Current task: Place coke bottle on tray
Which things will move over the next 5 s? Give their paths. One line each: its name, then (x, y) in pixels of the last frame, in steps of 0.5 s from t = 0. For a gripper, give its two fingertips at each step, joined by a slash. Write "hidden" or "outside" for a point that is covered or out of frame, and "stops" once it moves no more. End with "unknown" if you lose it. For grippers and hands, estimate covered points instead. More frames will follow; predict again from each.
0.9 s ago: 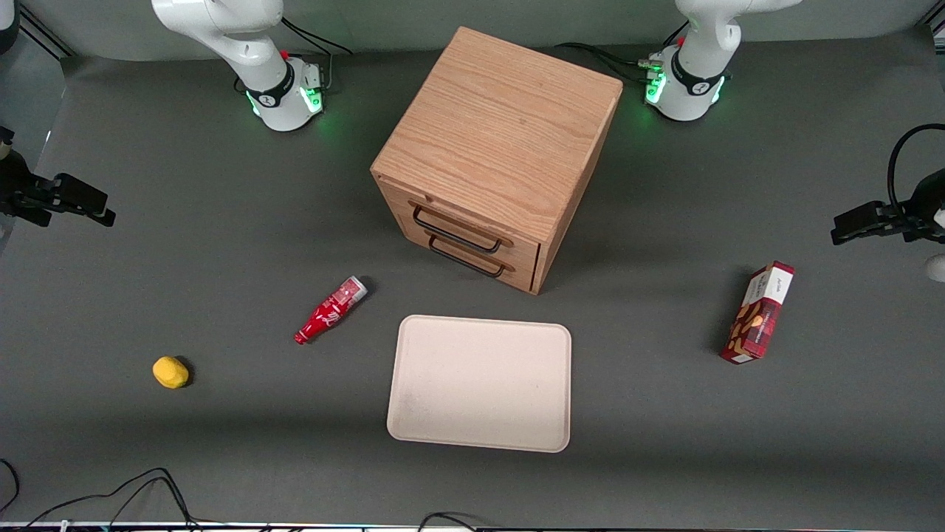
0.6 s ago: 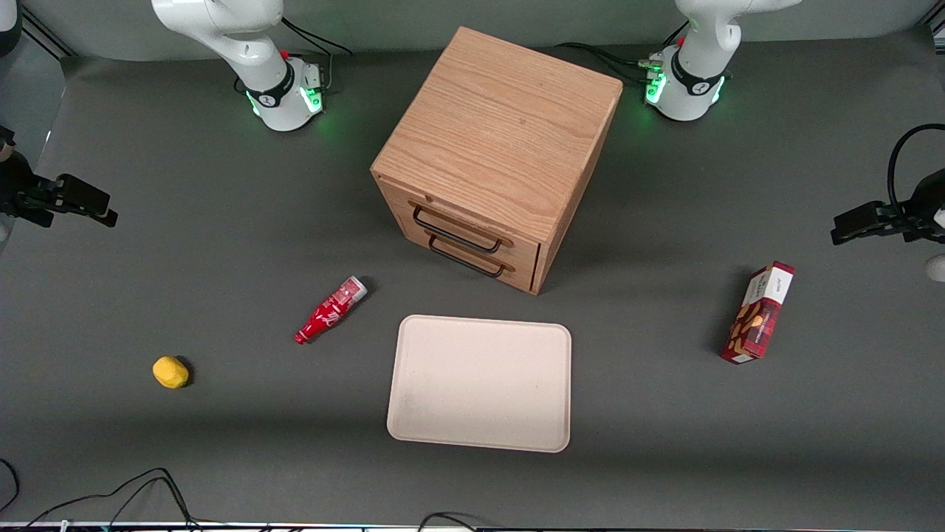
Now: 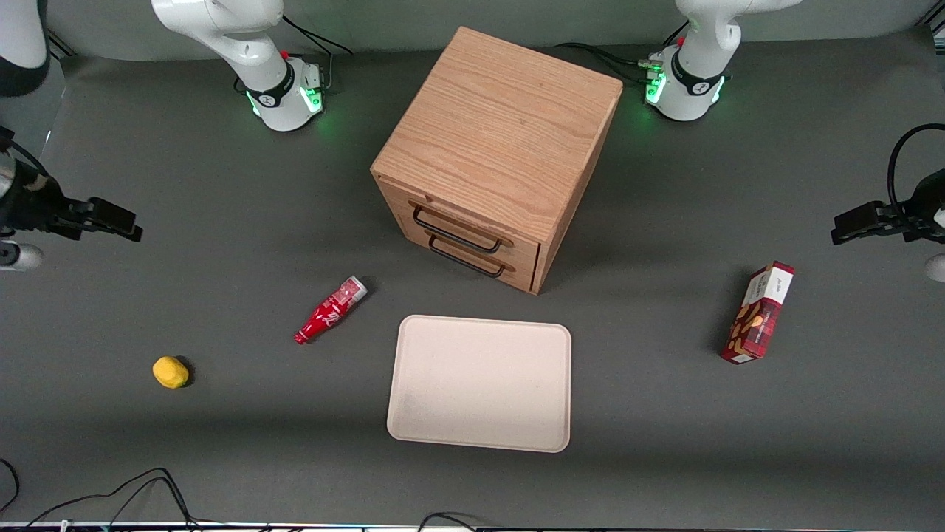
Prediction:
red coke bottle: (332, 309) (332, 309) (332, 309) (332, 309) (332, 309) (335, 312) (338, 315) (326, 326) (291, 345) (262, 363) (315, 371)
gripper: (84, 235)/(139, 236) (171, 259)/(218, 273) (267, 282)/(301, 309) (304, 289)/(329, 318) (322, 298)/(345, 326) (329, 302)/(346, 324) (335, 307)/(349, 323) (324, 315)/(338, 333) (274, 326)/(294, 343) (257, 353)/(282, 365) (311, 372)/(338, 378)

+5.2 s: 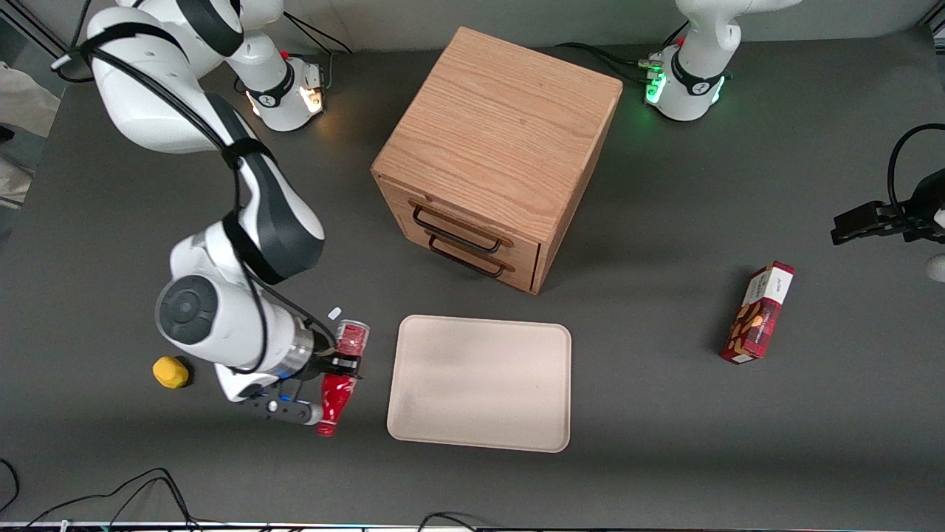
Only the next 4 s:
red coke bottle: (341, 375) (394, 378) (405, 385) stops
gripper: (335, 369)/(362, 373) (386, 371)/(411, 373) (398, 379)/(421, 380) (397, 383)/(423, 384) (389, 383)/(428, 384) (384, 389)/(424, 391) (303, 379)/(349, 388) (213, 339)/(263, 346) (123, 258)/(170, 267)

